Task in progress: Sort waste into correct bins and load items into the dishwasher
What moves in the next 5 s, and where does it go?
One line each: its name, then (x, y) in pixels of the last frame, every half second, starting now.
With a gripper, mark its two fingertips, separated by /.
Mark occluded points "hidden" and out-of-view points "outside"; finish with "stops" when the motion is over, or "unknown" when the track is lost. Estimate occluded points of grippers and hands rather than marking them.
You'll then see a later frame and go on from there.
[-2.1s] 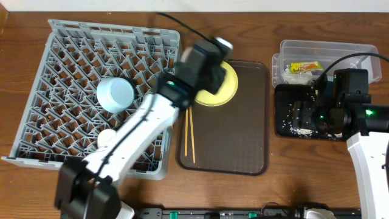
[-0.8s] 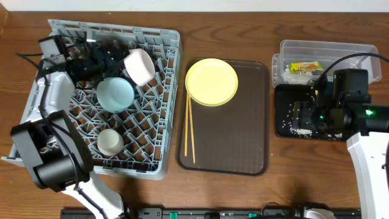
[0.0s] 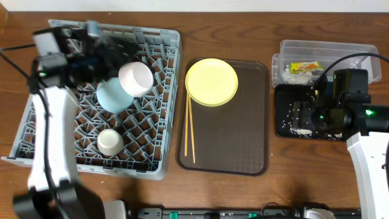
wooden chopstick: (191, 129) (191, 129) (191, 129) (195, 129) (203, 130) (204, 115) (191, 110) (175, 105) (163, 110) (162, 114) (162, 114)
yellow plate: (211, 82) (211, 82) (211, 82) (211, 82) (229, 84) (233, 84) stops
left gripper: (136, 46)/(122, 71) (170, 85)/(175, 102) (188, 125)/(206, 128) (192, 131)/(206, 131) (200, 132)/(206, 132) (202, 123)/(206, 123) (188, 117)/(193, 117) (173, 112)/(177, 112) (170, 111)/(178, 112) (182, 119)/(194, 121) (183, 123)/(194, 124)

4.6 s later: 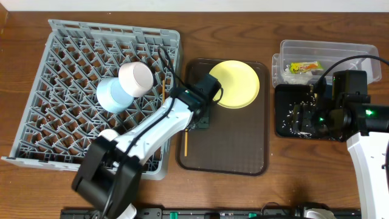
wooden chopstick: (187, 122) (187, 122) (189, 122) (190, 124) (182, 121) (171, 116) (161, 112) stops
yellow plate: (233, 85) (233, 85) (233, 85) (233, 85) (233, 85) (233, 85) (233, 85) (233, 85) (233, 85) (227, 96) (214, 106)
left gripper: (184, 120)/(196, 122) (183, 123)/(194, 125) (185, 124)/(193, 125) (188, 126)/(193, 126) (179, 118)/(186, 119) (168, 109)/(177, 110) (156, 100)/(168, 102) (202, 97)/(217, 105) (222, 101)/(238, 112) (216, 112)/(229, 120) (219, 119)/(229, 125)

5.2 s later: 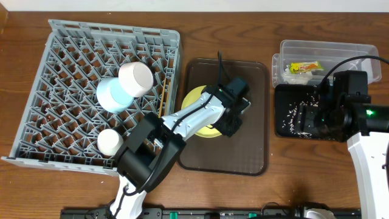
yellow plate: (208, 111) (208, 111) (208, 111) (196, 101) (182, 88) (172, 80) (168, 82) (167, 85) stops
left gripper: (220, 120)/(230, 125) (221, 121)/(230, 127) (223, 123)/(230, 128) (206, 109)/(212, 114) (186, 93)/(191, 97) (176, 78)/(179, 82) (172, 70)/(173, 74) (153, 75)/(154, 89) (116, 105)/(136, 118) (80, 140)/(130, 137) (67, 150)/(128, 146)
right gripper: (299, 106)/(298, 131) (299, 106)/(298, 131) (299, 106)/(298, 131) (299, 106)/(298, 131) (299, 106)/(298, 131) (299, 106)/(298, 131) (299, 104)/(298, 130) (294, 95)/(292, 121) (289, 101)/(288, 126) (297, 130)/(315, 144) (302, 145)/(341, 147)

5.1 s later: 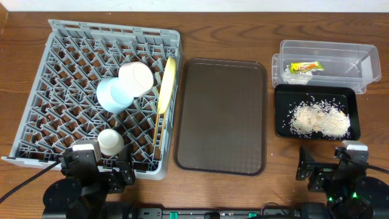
left gripper: (67, 150)/(128, 146) (67, 150)/(128, 146) (67, 150)/(128, 146) (67, 150)/(128, 146) (67, 150)/(128, 146) (79, 144)/(133, 142) (97, 133)/(141, 133) (111, 125)/(146, 125) stops
right gripper: (302, 146)/(340, 147) (299, 139)/(337, 143) (288, 120)/(325, 117) (283, 123)/(318, 123) stops

